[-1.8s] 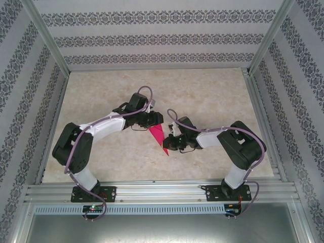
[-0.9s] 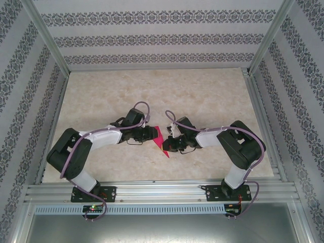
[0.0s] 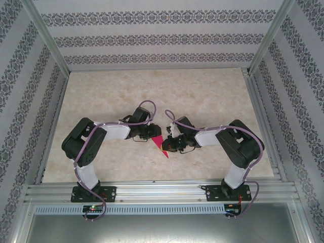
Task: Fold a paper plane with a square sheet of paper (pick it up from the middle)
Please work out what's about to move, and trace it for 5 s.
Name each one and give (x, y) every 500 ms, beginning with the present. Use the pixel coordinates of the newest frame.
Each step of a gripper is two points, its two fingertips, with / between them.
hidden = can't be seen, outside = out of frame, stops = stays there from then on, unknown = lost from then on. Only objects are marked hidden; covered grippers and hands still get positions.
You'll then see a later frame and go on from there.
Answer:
robot's left gripper: (156, 134)/(160, 133) (153, 131)/(157, 130) (143, 122)/(147, 120) (155, 126)/(158, 126) (156, 138)/(159, 137) (154, 135)/(157, 134) (143, 125)/(148, 123) (158, 136)/(161, 135) (157, 136)/(160, 135) stops
robot's right gripper: (162, 150)/(162, 150) (162, 150)/(162, 150) (162, 150)/(162, 150) (162, 150)/(162, 150) (162, 150)/(162, 150) (162, 150)/(162, 150) (162, 150)/(162, 150) (162, 150)/(162, 150) (163, 148)/(163, 148) (156, 146)/(156, 146) (159, 148)/(159, 148)

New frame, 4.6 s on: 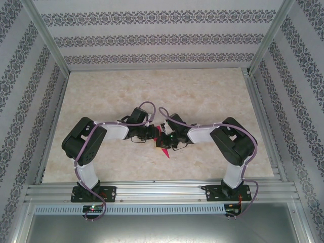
robot's left gripper: (157, 136)/(159, 135) (157, 136)/(158, 136) (157, 136)/(158, 136) (153, 131)/(159, 130) (150, 131)/(163, 131) (148, 135)/(163, 136) (143, 140)/(151, 140) (143, 141)/(150, 141) stops
robot's right gripper: (157, 146)/(157, 146) (160, 150)/(161, 150) (168, 158)/(169, 158) (175, 149)/(179, 150) (175, 138)/(182, 139) (173, 135)/(179, 137) (164, 138)/(170, 140) (159, 140)/(166, 141) (157, 142)/(163, 143) (156, 143)/(162, 144) (155, 143)/(161, 143)

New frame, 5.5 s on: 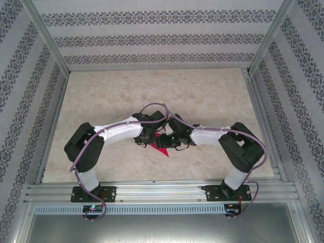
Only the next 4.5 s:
red folded paper plane: (155, 142) (156, 139) (157, 125) (158, 120) stops
robot's left gripper: (143, 141)/(148, 141) (142, 139)/(147, 139) (124, 134)/(131, 132) (113, 139)/(119, 136) (114, 139)/(121, 136) (116, 139)/(123, 136) (117, 136)/(124, 133) (97, 128)/(115, 122) (84, 126)/(102, 122) (94, 119)/(112, 118)
robot's right gripper: (157, 145)/(162, 145) (158, 145)/(159, 145) (161, 127)/(162, 127) (160, 126)/(161, 126) (160, 131)/(164, 130) (159, 131)/(165, 131) (155, 125)/(166, 124) (187, 106)/(207, 108) (209, 112)/(227, 113) (209, 114)/(226, 113)

